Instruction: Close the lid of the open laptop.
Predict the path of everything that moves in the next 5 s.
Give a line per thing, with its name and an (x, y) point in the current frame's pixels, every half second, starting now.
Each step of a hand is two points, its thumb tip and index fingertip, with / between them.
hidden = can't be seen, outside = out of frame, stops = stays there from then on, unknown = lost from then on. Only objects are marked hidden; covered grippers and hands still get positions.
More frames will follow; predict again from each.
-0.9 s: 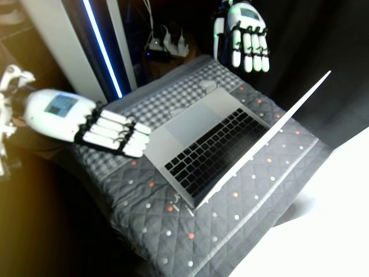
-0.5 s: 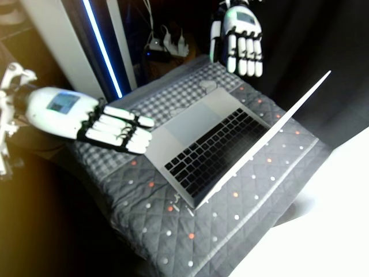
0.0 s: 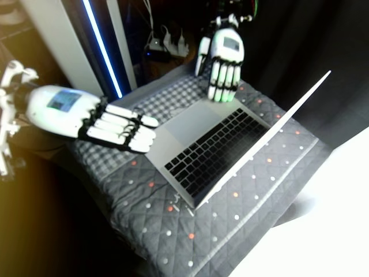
silver laptop: (218, 144) (218, 144) (218, 144) (218, 144) (218, 143) (216, 139) (208, 131) (200, 129) (198, 133) (200, 141) (199, 140)
left robot hand: (110, 113)/(158, 123) (153, 99)/(211, 97) (192, 97)/(258, 77) (220, 114)/(291, 86) (228, 127)/(299, 115) (212, 125)/(277, 120) (182, 107)/(222, 111) (166, 104)/(201, 106) (156, 109)/(184, 111) (146, 115)/(171, 119) (143, 104)/(180, 100)
right robot hand: (197, 75)/(210, 98) (195, 74)/(210, 100) (194, 74)/(210, 101) (193, 74)/(209, 101) (193, 74)/(209, 101) (193, 74)/(209, 101) (193, 74)/(209, 99) (195, 69)/(210, 89) (210, 51)/(218, 56) (231, 40)/(240, 38) (234, 41)/(248, 44)

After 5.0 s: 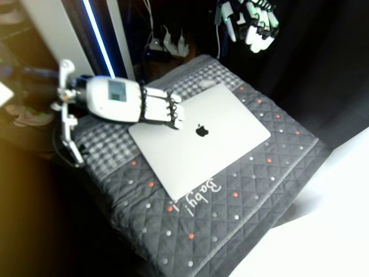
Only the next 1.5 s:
left robot hand: (143, 104)/(180, 100) (127, 91)/(175, 83) (110, 78)/(170, 67) (97, 68)/(165, 54)

